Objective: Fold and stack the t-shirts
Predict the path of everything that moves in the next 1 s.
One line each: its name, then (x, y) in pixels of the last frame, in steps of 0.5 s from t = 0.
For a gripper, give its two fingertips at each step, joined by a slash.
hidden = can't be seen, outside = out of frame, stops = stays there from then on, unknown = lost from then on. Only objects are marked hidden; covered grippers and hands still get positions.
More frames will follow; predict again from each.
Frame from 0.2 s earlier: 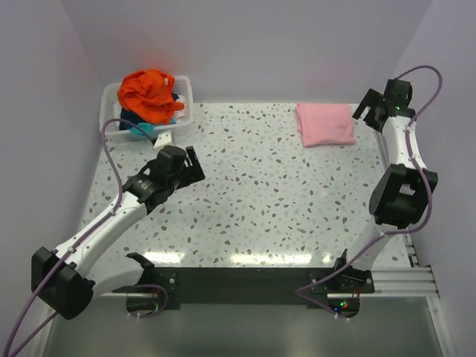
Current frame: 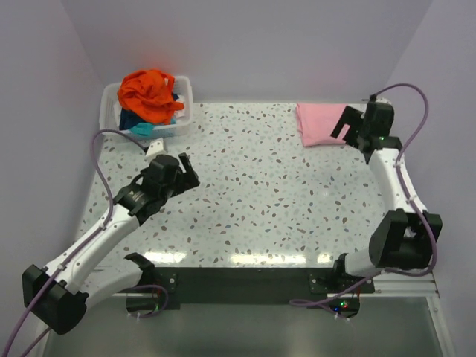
robot's left gripper: (171, 185)/(196, 176) (160, 206)/(184, 194) (157, 208)/(180, 195)
robot's right gripper: (334, 132)/(358, 142) (309, 184)/(332, 190) (309, 186)/(331, 193)

